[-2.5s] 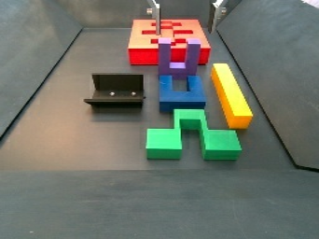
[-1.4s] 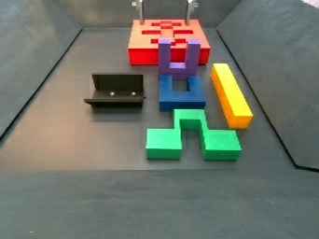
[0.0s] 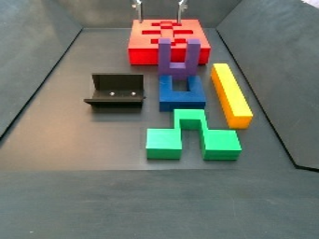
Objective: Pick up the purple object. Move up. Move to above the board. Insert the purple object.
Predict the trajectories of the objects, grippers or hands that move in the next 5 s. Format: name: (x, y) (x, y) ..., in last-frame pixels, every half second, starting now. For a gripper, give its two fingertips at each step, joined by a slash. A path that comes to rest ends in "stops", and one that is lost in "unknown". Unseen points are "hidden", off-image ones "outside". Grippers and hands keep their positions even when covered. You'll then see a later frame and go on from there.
gripper: (141, 21)/(176, 22) (140, 30)/(175, 30) (143, 41)/(177, 40) (145, 51)/(177, 50) (154, 52)/(168, 51) (152, 50)/(167, 50) (156, 50)/(171, 49) (155, 46)/(170, 46) (156, 1)/(173, 1) outside outside

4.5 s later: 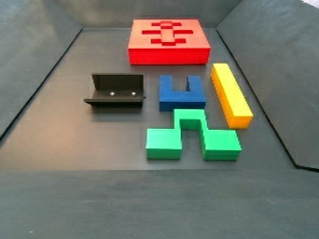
purple U-shaped block: hidden hidden hidden hidden hidden hidden (160, 0) (162, 1) (164, 5) (166, 8) (167, 10)

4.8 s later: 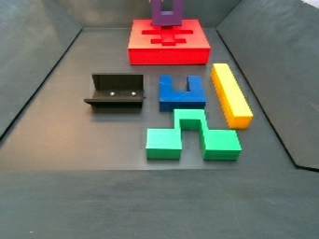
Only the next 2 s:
purple U-shaped block: (167, 9) (167, 10) (167, 12) (166, 16) (166, 22)
gripper: outside (150, 0)/(161, 0) (148, 2)/(160, 2) (148, 9)/(159, 8) (149, 15)/(160, 15)

